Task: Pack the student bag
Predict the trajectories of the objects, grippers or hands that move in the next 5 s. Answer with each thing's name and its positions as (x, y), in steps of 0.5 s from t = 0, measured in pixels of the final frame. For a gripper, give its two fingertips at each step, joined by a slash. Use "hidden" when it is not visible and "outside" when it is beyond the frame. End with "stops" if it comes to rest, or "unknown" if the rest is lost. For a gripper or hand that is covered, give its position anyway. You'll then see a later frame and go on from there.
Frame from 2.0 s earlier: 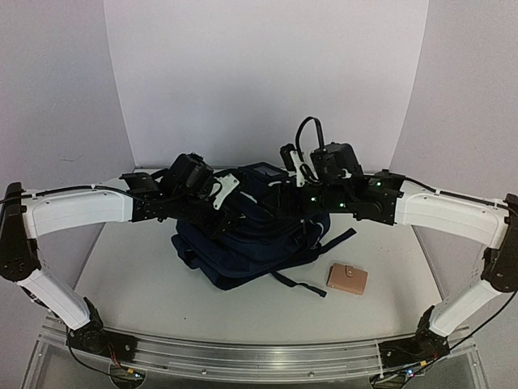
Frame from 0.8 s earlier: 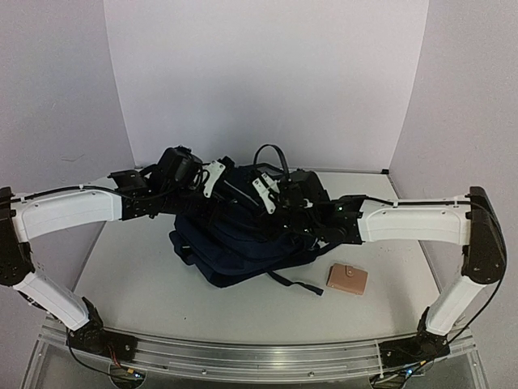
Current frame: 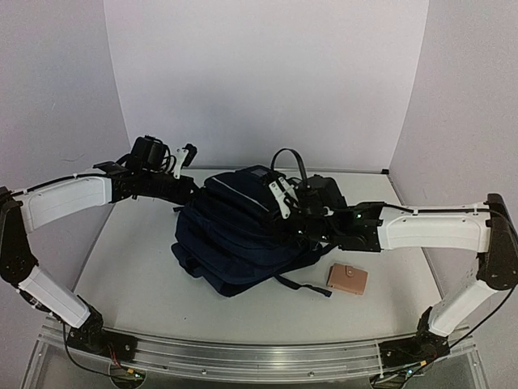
navy blue backpack: (249, 230) (256, 237) (256, 237) (258, 237) (261, 232) (258, 224) (259, 218) stops
tan leather wallet: (347, 279) (347, 279) (347, 279) (347, 279) (347, 279) (347, 279) (347, 279) (347, 279) (347, 279) (346, 279) (324, 273)
robot's left gripper: (200, 193)/(200, 194) (206, 205)/(207, 205) (203, 204)/(204, 204) (206, 195)/(207, 195) (226, 186)/(226, 186) (187, 176)/(203, 175) (175, 200)/(190, 190) (197, 205)/(211, 194) (195, 211)/(208, 199) stops
robot's right gripper: (261, 220)/(270, 214) (226, 210)/(247, 197) (233, 200)/(238, 197) (236, 200)/(237, 200) (246, 193)/(247, 192) (237, 179)/(239, 178) (227, 170)/(257, 160) (303, 214)/(332, 209) (332, 268)/(360, 269) (334, 272)/(364, 276) (317, 268)/(341, 267)

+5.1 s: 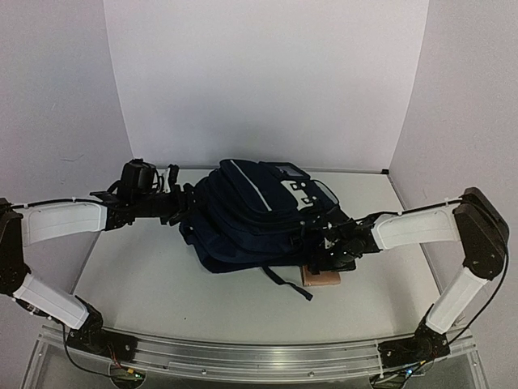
tan leather wallet: (321, 272) (320, 273) (318, 273) (315, 271) (312, 269) (319, 260) (334, 220) (297, 180) (266, 181) (216, 165) (177, 171)
robot's left gripper: (194, 211)/(208, 200) (193, 214)/(207, 204) (193, 215)/(208, 205) (192, 217)/(207, 207) (190, 220)/(206, 211) (186, 213)/(202, 205) (198, 188)/(214, 181) (247, 184)/(259, 183) (262, 180)/(267, 179) (232, 171)/(234, 170) (158, 167)/(160, 165)
robot's right gripper: (310, 268)/(334, 266) (310, 258)/(338, 265) (325, 270)/(340, 286) (328, 271)/(336, 285) (330, 271)/(332, 276) (338, 264)/(338, 265) (364, 212)/(364, 213) (317, 171)/(317, 171) (293, 168)/(294, 168) (277, 165)/(296, 171) (240, 175)/(266, 170)

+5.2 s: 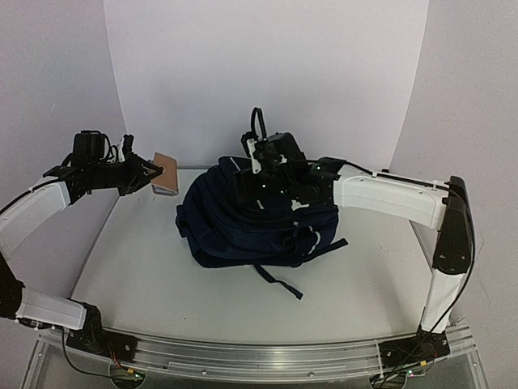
navy blue backpack: (257, 213) (257, 213) (259, 214) (259, 214) (259, 214) (258, 215) (257, 216) (256, 217) (258, 218) (266, 220) (274, 222)
tan leather wallet: (164, 174) (160, 174) (184, 173) (212, 176) (230, 179) hidden hidden hidden hidden hidden hidden
robot's left gripper: (158, 174)/(160, 171) (153, 175)/(156, 172) (173, 173)/(175, 170) (211, 172)/(212, 168) (231, 175)/(232, 171) (235, 179)/(246, 164) (188, 159)/(209, 141) (201, 171)/(218, 157) (212, 181)/(224, 171) (238, 221)/(252, 214) (201, 202)/(220, 197)
robot's right gripper: (231, 185)/(257, 177) (235, 192)/(256, 184) (250, 180)/(252, 180) (257, 172)/(259, 172) (254, 174)/(256, 174) (256, 173)/(257, 173) (250, 182)/(253, 182) (281, 181)/(312, 189) (296, 214)/(321, 230) (313, 188)/(334, 203) (326, 171)/(349, 185)

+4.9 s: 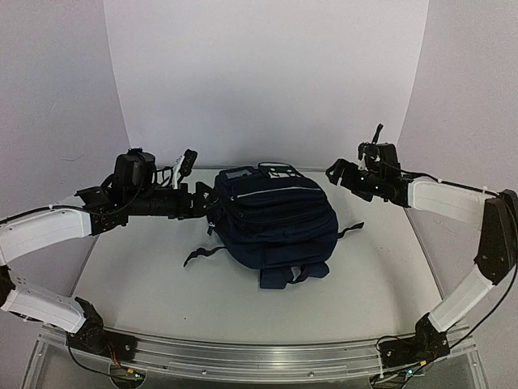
navy blue backpack: (274, 222) (273, 223) (273, 219) (277, 211) (277, 211) (277, 211) (277, 211) (277, 211) (277, 211) (278, 211) (283, 216)
robot's left gripper: (209, 205)/(228, 201) (207, 203)/(224, 203) (211, 203)/(226, 204) (232, 193)/(242, 197) (246, 197)/(255, 202) (252, 204)/(258, 206) (244, 201)/(251, 204) (248, 200)/(257, 209) (255, 208)/(258, 212) (261, 214)/(262, 215) (275, 225)/(277, 224)
robot's right gripper: (328, 173)/(352, 185) (317, 209)/(334, 222) (322, 209)/(323, 209) (330, 191)/(331, 192) (329, 191)/(329, 192) (329, 191)/(329, 192) (328, 191)/(329, 192) (328, 191)/(329, 192) (329, 191)/(329, 192) (330, 191)/(331, 192) (338, 188)/(343, 192)

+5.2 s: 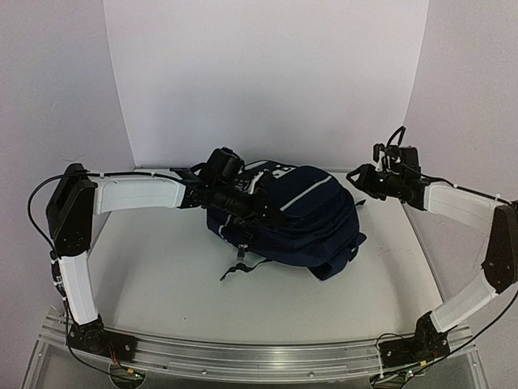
navy blue backpack: (285, 217) (291, 220) (291, 220) (291, 220) (289, 220) (287, 220) (278, 222) (270, 224) (262, 225) (262, 225) (255, 228)
robot's left gripper: (281, 223)/(282, 222) (275, 242)/(286, 236) (243, 206)/(255, 195) (254, 210)/(263, 200) (267, 213)/(273, 206) (270, 210)/(271, 209) (258, 207)/(259, 206) (234, 212)/(235, 212) (211, 187)/(228, 193) (280, 175)/(298, 195) (297, 204)/(298, 206)
robot's right gripper: (348, 177)/(357, 182) (347, 177)/(365, 186) (301, 210)/(314, 215) (283, 225)/(295, 229) (285, 225)/(293, 227) (290, 227)/(290, 228) (294, 228)/(295, 228) (306, 219)/(307, 219) (307, 204)/(308, 204) (304, 205)/(305, 205) (310, 206)/(310, 206)

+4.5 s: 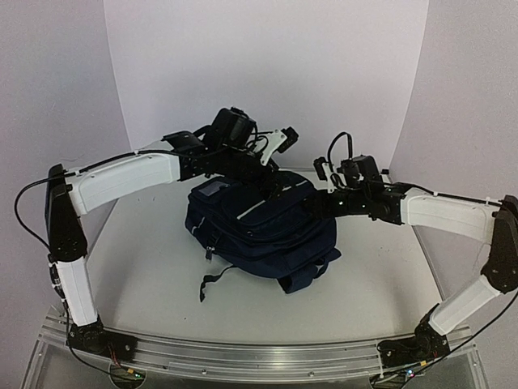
navy blue backpack: (262, 225) (255, 228) (248, 231) (240, 233) (241, 231) (242, 230) (240, 231) (233, 231) (227, 232) stops
robot's left gripper: (278, 171)/(296, 191) (295, 202)/(298, 207) (280, 214)/(281, 215) (252, 221)/(252, 222) (258, 196)/(268, 211) (286, 191)/(298, 212) (286, 200)/(287, 201) (274, 204)/(275, 205) (268, 209)/(268, 210) (250, 192)/(265, 209) (143, 169)/(167, 161)
robot's right gripper: (304, 205)/(305, 205) (309, 206)/(310, 206) (314, 209)/(315, 209) (290, 210)/(291, 210) (295, 198)/(295, 198) (296, 198)/(296, 198) (295, 198)/(295, 198) (283, 200)/(283, 200) (277, 205)/(277, 205) (299, 191)/(317, 191) (353, 177)/(377, 185)

